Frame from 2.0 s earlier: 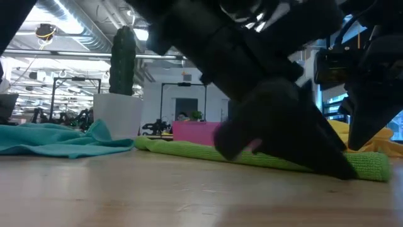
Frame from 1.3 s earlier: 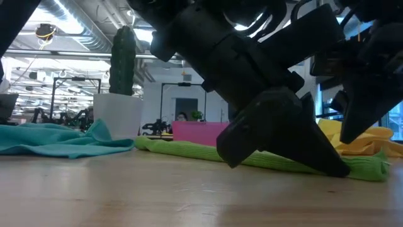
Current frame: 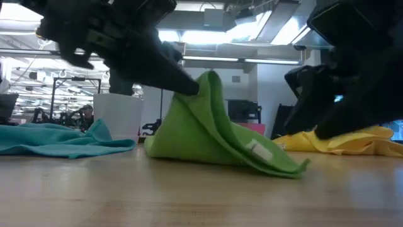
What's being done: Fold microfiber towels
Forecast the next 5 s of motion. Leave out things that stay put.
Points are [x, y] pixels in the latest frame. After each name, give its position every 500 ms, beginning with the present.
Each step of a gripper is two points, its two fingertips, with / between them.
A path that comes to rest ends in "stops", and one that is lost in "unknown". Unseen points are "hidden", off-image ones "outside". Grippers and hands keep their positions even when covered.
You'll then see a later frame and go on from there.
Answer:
green microfiber towel: [213, 135] [213, 129] [215, 130] [214, 130] [213, 131] [213, 131] [212, 131] [212, 131] [214, 131] [221, 128] [208, 112]
robot's left gripper: [199, 91]/[199, 91] [217, 86]/[217, 86] [218, 90]/[218, 90] [218, 92]/[218, 92] [217, 93]/[217, 93] [217, 95]/[217, 95] [217, 96]/[217, 96] [217, 96]/[217, 96] [216, 97]/[216, 97] [201, 101]/[201, 101] [131, 65]/[131, 65]
robot's right gripper: [320, 137]/[288, 132] [277, 139]/[266, 131] [253, 118]/[253, 119] [251, 143]/[252, 136] [251, 137]/[252, 123] [238, 113]/[247, 109] [229, 122]/[240, 121] [231, 150]/[242, 145] [255, 130]/[255, 129] [273, 103]/[273, 103] [283, 90]/[282, 90]

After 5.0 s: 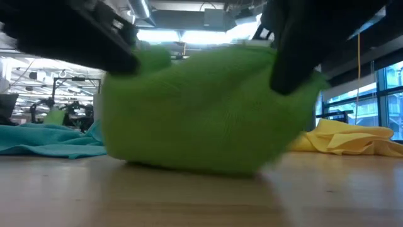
green microfiber towel: [208, 112] [171, 113] [164, 124] [167, 135] [171, 134] [175, 136] [176, 141] [178, 145] [178, 148] [176, 148] [172, 148]
robot's left gripper: [131, 65]/[131, 65] [133, 59]/[133, 59] [150, 99]/[150, 99] [167, 105]/[167, 105] [170, 109]/[170, 109] [173, 112]/[173, 112] [172, 113]/[173, 113] [175, 108]/[175, 108] [191, 128]/[193, 129] [179, 140]/[181, 143] [185, 100]/[187, 102]
robot's right gripper: [283, 90]/[282, 90] [238, 65]/[238, 66] [219, 120]/[219, 120] [216, 126]/[217, 126] [226, 120]/[226, 120] [231, 125]/[231, 125] [230, 124]/[232, 124] [225, 118]/[231, 118] [213, 106]/[216, 113] [223, 145]/[225, 147] [220, 127]/[221, 130]

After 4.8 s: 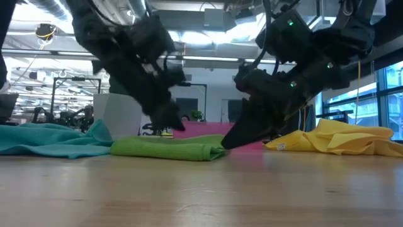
green microfiber towel: [172, 148] [173, 148] [173, 148] [173, 148] [175, 148] [177, 148] [178, 148] [177, 148] [174, 150] [174, 135] [180, 131]
robot's left gripper: [182, 126]/[184, 129] [171, 101]/[169, 103] [131, 124]/[116, 134] [128, 136]/[109, 153] [137, 145]/[120, 161] [136, 149]/[125, 159] [139, 149]/[133, 155] [142, 148]/[140, 151] [134, 155]/[134, 155] [107, 139]/[107, 139] [115, 107]/[114, 107]
robot's right gripper: [222, 143]/[224, 146] [225, 117]/[222, 119] [211, 92]/[209, 96] [207, 89]/[209, 94] [204, 83]/[208, 90] [212, 46]/[204, 60] [211, 153]/[209, 138] [212, 161]/[211, 144] [215, 158]/[215, 156] [236, 137]/[235, 137] [240, 108]/[240, 108]

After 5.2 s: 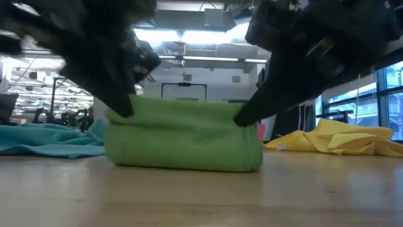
green microfiber towel: [183, 135] [195, 137] [203, 134] [202, 123] [213, 137] [222, 141] [229, 141] [232, 142] [234, 142] [234, 144] [236, 145]
robot's left gripper: [130, 118]/[130, 118] [161, 117]/[161, 117] [170, 119]/[170, 119] [148, 98]/[147, 98] [182, 117]/[182, 117] [184, 121]/[182, 121] [190, 108]/[186, 107] [203, 106]/[198, 106] [213, 130]/[212, 131] [214, 116]/[214, 118] [219, 120]/[219, 121]
robot's right gripper: [240, 124]/[240, 125] [240, 127]/[240, 127] [242, 130]/[242, 130] [249, 85]/[249, 85] [257, 137]/[257, 137] [260, 142]/[261, 142] [261, 134]/[261, 134] [258, 133]/[260, 133] [261, 133]/[265, 131] [257, 99]/[266, 99] [245, 121]/[249, 121]

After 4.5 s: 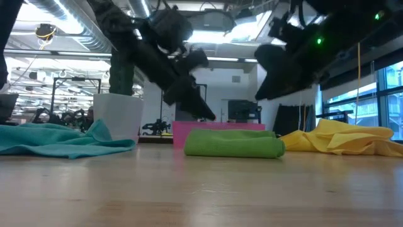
robot's left gripper: [214, 116]/[214, 118] [219, 120]/[219, 121] [216, 143]/[217, 145] [206, 132]/[208, 136] [197, 133]/[199, 137] [201, 121]/[197, 126] [199, 130]/[194, 145] [201, 134]/[190, 153] [206, 135]/[195, 154] [201, 145]/[196, 151] [199, 148]/[199, 148]
robot's right gripper: [257, 99]/[266, 99] [245, 121]/[249, 121] [259, 148]/[260, 148] [259, 149]/[260, 149] [259, 149]/[259, 149] [259, 150]/[260, 150] [259, 150]/[259, 150] [258, 153]/[258, 153] [257, 154]/[258, 154] [258, 154]/[258, 154] [252, 115]/[252, 115]

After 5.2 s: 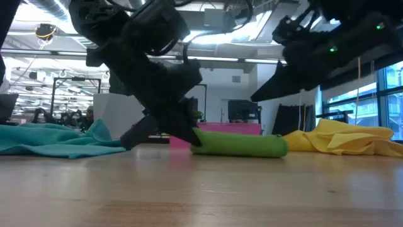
green microfiber towel: [239, 144] [242, 137] [238, 133] [233, 130] [224, 93] [217, 95] [214, 106] [212, 115] [215, 122] [219, 131] hidden
robot's left gripper: [201, 144]/[201, 144] [205, 125]/[205, 125] [201, 129]/[201, 129] [200, 123]/[200, 123] [197, 75]/[197, 75] [194, 85]/[194, 85] [192, 104]/[192, 104] [192, 102]/[192, 102] [188, 117]/[188, 118] [192, 109]/[192, 113] [191, 100]/[192, 103]
robot's right gripper: [252, 99]/[253, 99] [264, 132]/[260, 123] [261, 144]/[260, 130] [259, 138]/[259, 137] [243, 80]/[243, 80] [234, 84]/[234, 84] [230, 108]/[230, 108] [230, 107]/[231, 107] [233, 114]/[233, 113] [237, 126]/[237, 126] [236, 125]/[235, 121]

